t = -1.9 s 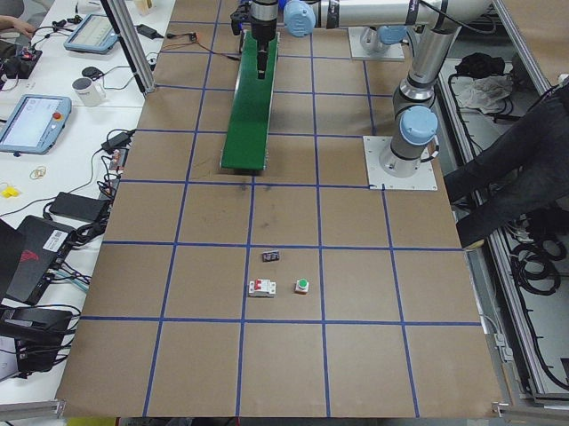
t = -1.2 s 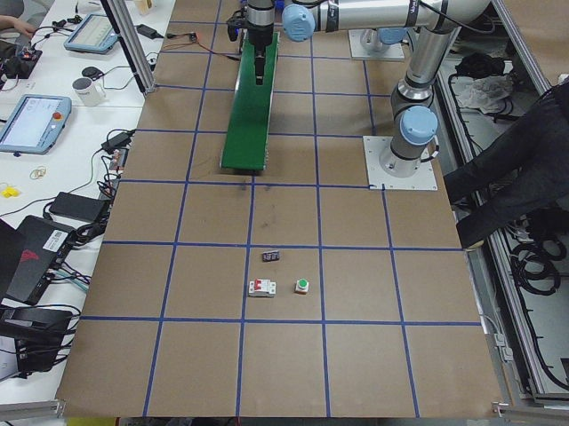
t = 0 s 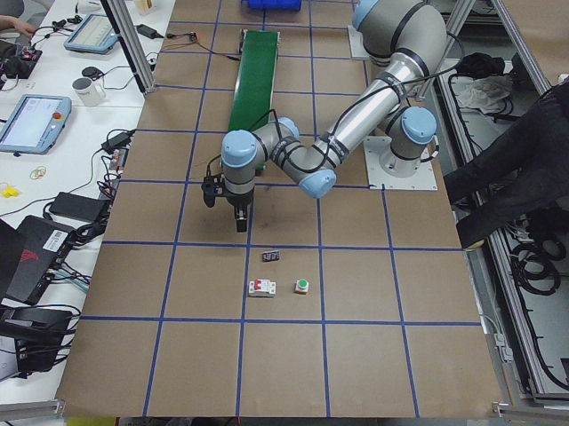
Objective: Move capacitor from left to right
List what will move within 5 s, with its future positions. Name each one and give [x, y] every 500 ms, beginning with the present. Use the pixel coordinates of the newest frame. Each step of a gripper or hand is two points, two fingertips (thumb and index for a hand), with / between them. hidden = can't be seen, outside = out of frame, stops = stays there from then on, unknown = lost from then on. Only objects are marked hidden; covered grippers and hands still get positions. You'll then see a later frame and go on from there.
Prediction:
dark cylindrical capacitor: [271, 256] [271, 256] [271, 256] [271, 257] [272, 257] [267, 245] [249, 203] [241, 175] [239, 156] [239, 145] [242, 147]
bystander's hand: [35, 30]/[33, 36] [35, 30]/[33, 36] [35, 30]/[33, 36] [35, 30]/[33, 36] [35, 30]/[33, 36] [35, 30]/[33, 36] [35, 30]/[33, 36] [37, 23]/[37, 29] [40, 12]/[44, 15] [51, 5]/[58, 9] [77, 7]/[82, 13]
robot's left gripper: [242, 229]/[240, 205] [253, 258]/[247, 234] [266, 261]/[256, 239] [278, 262]/[269, 241] [281, 265]/[273, 245] [279, 259]/[276, 251] [258, 224]/[257, 216] [239, 159]/[240, 152] [241, 146]/[243, 139] [243, 153]/[245, 146] [252, 147]/[254, 132]

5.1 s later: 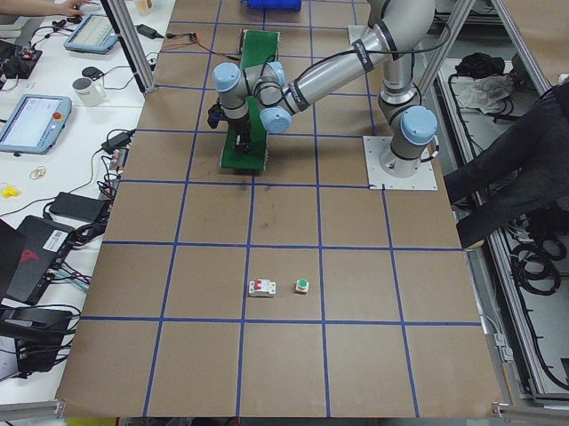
dark cylindrical capacitor: [242, 147] [243, 136] [244, 124] [246, 113] [247, 106] [248, 98] [250, 91] [251, 83] [252, 76] [253, 69] [254, 62]
bystander's hand: [80, 7]/[85, 13] [82, 7]/[87, 13] [84, 6]/[89, 12] [84, 6]/[89, 12] [81, 7]/[86, 13] [77, 8]/[82, 14] [61, 15]/[64, 21] [37, 25]/[36, 33] [31, 35]/[25, 44] stops
robot's left gripper: [253, 144]/[255, 128] [262, 99]/[266, 81] [267, 88]/[272, 70] [267, 89]/[272, 71] stops
robot's right gripper: outside outside outside outside outside [276, 8]/outside [262, 37]/[262, 26] [259, 41]/[259, 30] stops

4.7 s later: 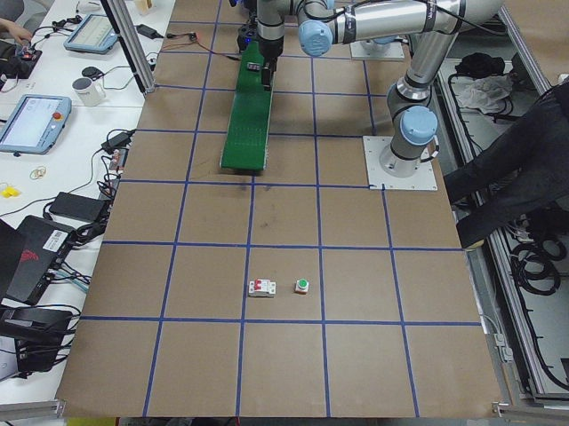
dark cylindrical capacitor: [253, 67] [254, 60] [255, 53] [255, 49] hidden hidden hidden hidden hidden hidden hidden
robot's right gripper: [258, 40]/[258, 33] [259, 42]/[260, 35] [258, 43]/[261, 37] [257, 43]/[261, 36] [257, 43]/[261, 37] [258, 43]/[261, 36] [261, 40]/[262, 35] [260, 37]/[261, 33] [250, 17]/[250, 13] outside outside

